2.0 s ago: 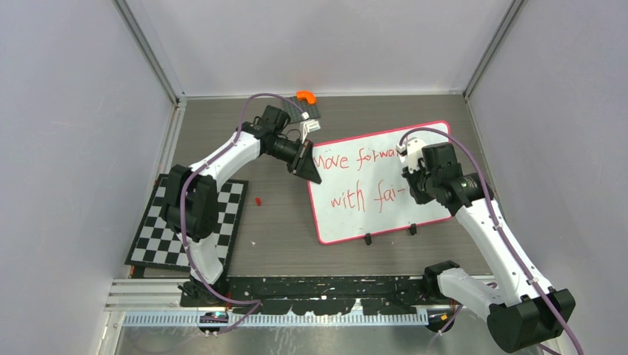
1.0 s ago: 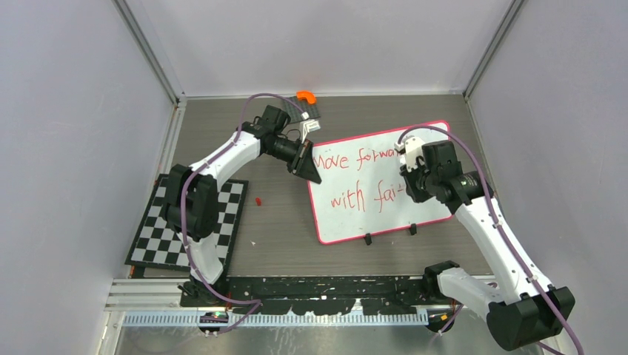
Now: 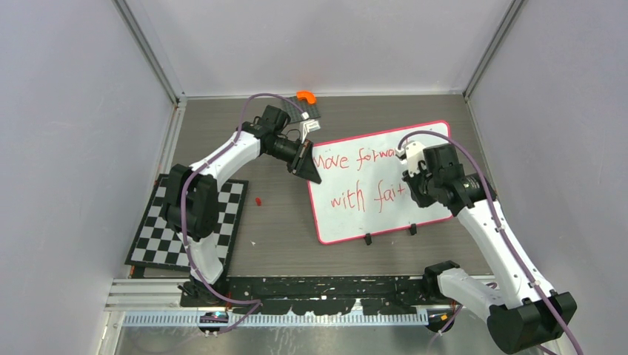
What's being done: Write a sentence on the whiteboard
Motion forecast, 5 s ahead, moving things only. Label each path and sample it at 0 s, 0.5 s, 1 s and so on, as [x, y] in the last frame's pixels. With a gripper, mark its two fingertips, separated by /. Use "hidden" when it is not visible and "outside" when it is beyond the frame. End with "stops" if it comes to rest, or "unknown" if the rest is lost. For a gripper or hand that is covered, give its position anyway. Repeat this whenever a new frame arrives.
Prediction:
robot's right gripper: [415, 197]/[417, 195] [417, 187]/[420, 185] [416, 183]/[419, 181] [416, 198]/[419, 196] [417, 191]/[420, 189] [420, 191]/[423, 189] [420, 199]/[422, 197] [419, 189]/[422, 187] [419, 188]/[422, 186] [420, 197]/[423, 196] [421, 199]/[424, 197]

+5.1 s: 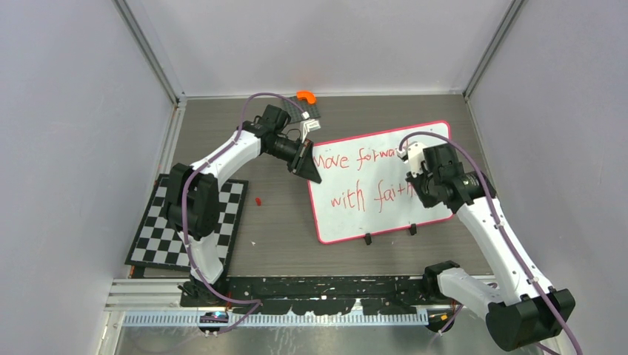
white marker pen: [414, 177] [413, 177] [401, 173] [380, 176] [376, 178] [376, 180] [371, 166] [354, 154] [338, 158] [333, 158] [332, 158]
red marker cap: [258, 202] [258, 202] [258, 202] [258, 202] hidden [258, 202] [264, 177] [287, 157] [295, 150] [297, 156] [299, 160]
robot's left gripper: [321, 180]/[321, 181] [321, 181]/[321, 181] [313, 172]/[320, 177] [255, 165]/[266, 175] [255, 195]/[261, 206] [257, 202]/[258, 205] [262, 183]/[264, 185] [285, 155]/[286, 157] [294, 153]/[294, 154] [295, 161]/[294, 162] [298, 163]/[298, 164]
robot's right gripper: [423, 198]/[426, 196] [423, 198]/[426, 196] [405, 182]/[408, 180] [378, 177]/[381, 176] [373, 179]/[375, 178] [374, 181]/[376, 180] [371, 168]/[373, 167] [355, 152]/[356, 150] [337, 161]/[337, 160] stops

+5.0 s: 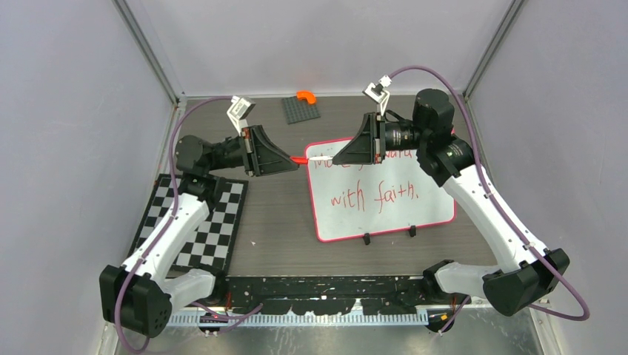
white marker pen: [332, 158] [332, 159] [333, 159] [334, 159] [335, 159] [335, 159] [336, 158] [334, 155] [321, 154] [330, 166] [341, 183]
red marker cap: [299, 160] [301, 160] [302, 160] [304, 159] [304, 157] [303, 156] [304, 157] [307, 155] [311, 159] [310, 172] [310, 194]
robot's left gripper: [298, 163]/[298, 164] [301, 163]/[300, 164] [300, 162]/[299, 162] [303, 162]/[302, 163] [301, 158]/[301, 158] [301, 158]/[300, 158] [303, 162]/[302, 162] [306, 157]/[305, 158] [315, 167]/[315, 167] [307, 175]/[307, 176] [308, 207]/[308, 209]
robot's right gripper: [333, 161]/[333, 160] [332, 161]/[332, 161] [336, 161]/[336, 160] [336, 161]/[336, 161] [336, 162]/[336, 162] [337, 161]/[337, 160] [337, 161]/[337, 160] [336, 158]/[336, 157] [319, 159]/[320, 158] [337, 159]/[337, 158] [344, 187]/[344, 186]

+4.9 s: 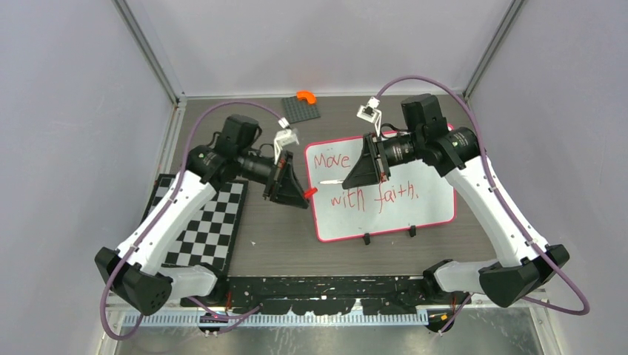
white marker pen: [341, 181] [341, 195] [339, 203] [337, 206] [336, 210] [335, 212] [335, 213] [335, 212] [334, 210] [330, 208] [318, 188]
red marker cap: [310, 193] [309, 203] [309, 208] [310, 213] [310, 216] [310, 217] [312, 216] [315, 215] [315, 214] [310, 212] [296, 197]
robot's left gripper: [308, 201]/[308, 203] [306, 215]/[306, 217] [306, 216]/[306, 219] [307, 220]/[306, 223] [307, 225]/[307, 227] [305, 223]/[305, 226] [307, 220]/[307, 223] [311, 219]/[312, 222] [311, 220]/[311, 222] [309, 222]/[310, 225] [295, 204]/[296, 207]
robot's right gripper: [344, 185]/[344, 184] [343, 201]/[344, 200] [342, 207]/[343, 206] [341, 208]/[341, 207] [340, 213]/[341, 212] [339, 215]/[339, 214] [337, 217]/[338, 215] [335, 216]/[336, 214] [331, 215]/[332, 214] [329, 219]/[329, 218] [342, 177]/[349, 174]

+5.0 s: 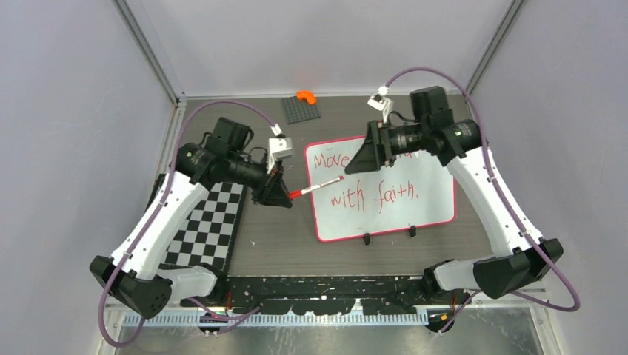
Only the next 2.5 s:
white marker pen: [317, 186] [273, 181] [275, 192] [280, 197] stops
red marker cap: [294, 195] [259, 192] [263, 201] [268, 205] stops
robot's left gripper: [292, 200]/[292, 203] [254, 199]/[256, 201] [256, 209]/[258, 210] [252, 206]/[265, 215] [222, 148]/[245, 156] unknown
robot's right gripper: [345, 171]/[353, 167] [385, 157]/[397, 154] [386, 179]/[399, 177] [389, 187]/[403, 182] [419, 153]/[438, 150] unknown

